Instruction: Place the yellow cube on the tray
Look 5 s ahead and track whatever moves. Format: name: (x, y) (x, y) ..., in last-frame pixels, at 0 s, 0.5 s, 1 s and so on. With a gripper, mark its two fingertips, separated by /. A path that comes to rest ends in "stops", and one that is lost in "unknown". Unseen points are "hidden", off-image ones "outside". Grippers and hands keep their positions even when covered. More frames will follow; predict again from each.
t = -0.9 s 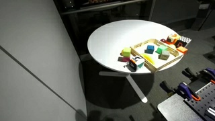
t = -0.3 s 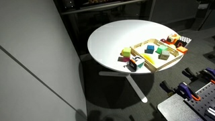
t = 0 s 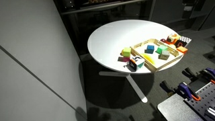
black robot gripper: (185, 18)/(197, 11) (165, 22)/(176, 17) (153, 36)/(162, 28) (146, 42)/(152, 34) (145, 43)/(150, 34) (144, 43)/(149, 35) (139, 45)/(144, 37) (133, 47)/(138, 39) (131, 49)/(134, 42) (128, 51)/(131, 45) (126, 53)/(128, 48)

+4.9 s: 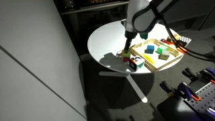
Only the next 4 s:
yellow-green cube: (127, 52) (127, 52) (130, 49) (137, 42) (146, 42) (146, 47) (146, 52) stops
black robot gripper: (126, 53)/(128, 48) (126, 52)/(128, 48) (129, 49)/(131, 45) (135, 42)/(138, 38) (145, 41)/(147, 37) (149, 33)/(154, 27) (154, 25)/(160, 17) (162, 24)/(168, 17) (165, 22)/(172, 16)

